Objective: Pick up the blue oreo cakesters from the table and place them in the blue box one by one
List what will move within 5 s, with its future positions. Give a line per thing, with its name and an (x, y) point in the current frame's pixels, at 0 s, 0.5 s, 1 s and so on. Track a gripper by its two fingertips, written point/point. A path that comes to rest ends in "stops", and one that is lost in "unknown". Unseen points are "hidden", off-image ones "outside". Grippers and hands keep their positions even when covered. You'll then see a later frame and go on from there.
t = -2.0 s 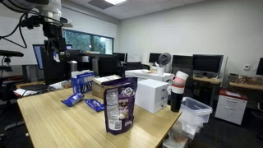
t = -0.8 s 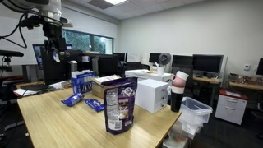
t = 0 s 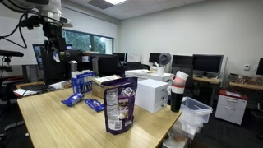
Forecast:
gripper: (61, 60)/(52, 61) (61, 61)/(52, 61) (61, 63)/(50, 64) (67, 70)/(56, 72) (70, 71)/(58, 72) (72, 84)/(61, 84) (73, 87)/(63, 86) (74, 90)/(64, 89) (76, 96)/(67, 94) (77, 99)/(68, 97) (77, 99)/(71, 97)

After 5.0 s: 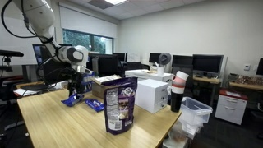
blue Oreo Cakesters packet: (73, 99) (71, 99) (65, 97) (56, 94) (63, 82) (68, 73) (69, 69) (71, 67) (74, 68) (75, 69) (77, 69)
gripper: (77, 99)/(71, 97) (76, 99)/(73, 98) (66, 99)/(66, 99) (56, 94)/(56, 94) (63, 82)/(62, 82) (70, 72)/(70, 72) (70, 69)/(70, 69) (72, 67)/(72, 67) (75, 68)/(74, 68) (76, 69)/(76, 69) (78, 69)/(78, 69)

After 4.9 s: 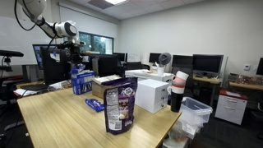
gripper: (78, 69)/(78, 69) (79, 70)/(79, 70) (79, 70)/(79, 70) (81, 71)/(79, 71) (84, 70)/(79, 69) (86, 71)/(80, 72) (87, 77)/(77, 79) (91, 88)/(78, 90) (95, 97)/(80, 100) (96, 99)/(82, 102) (99, 97)/(86, 102)

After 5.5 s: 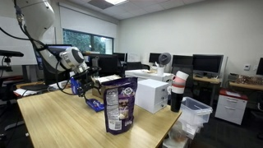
blue Oreo Cakesters packet: (95, 105) (95, 105) (93, 105) (90, 104) (87, 94) (84, 80) (79, 74) (75, 70) (73, 68) (74, 67) (76, 66)
gripper: (100, 95)/(88, 101) (98, 100)/(85, 104) (97, 104)/(88, 106) (92, 106)/(87, 106) (91, 92)/(89, 92) (88, 77)/(87, 77) (82, 73)/(80, 73) (78, 69)/(77, 69) (75, 68)/(74, 68) (76, 67)/(75, 67) (78, 66)/(77, 66)

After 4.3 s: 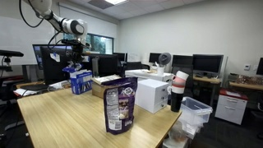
blue Oreo Cakesters packet: (72, 68) (75, 66) (77, 67) (78, 69) (80, 71) hidden hidden hidden hidden hidden hidden
gripper: (75, 68)/(74, 68) (77, 66)/(76, 66) (79, 66)/(78, 66) (80, 68)/(80, 67) (81, 70)/(81, 69) (83, 70)/(81, 70) (85, 70)/(78, 68) (90, 71)/(82, 70) (92, 76)/(83, 75) (85, 79)/(80, 78) (78, 81)/(77, 81)

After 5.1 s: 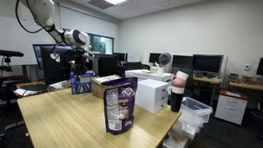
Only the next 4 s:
gripper: (79, 81)/(78, 81) (89, 83)/(88, 83) (89, 82)/(89, 82) (90, 81)/(86, 79) stops

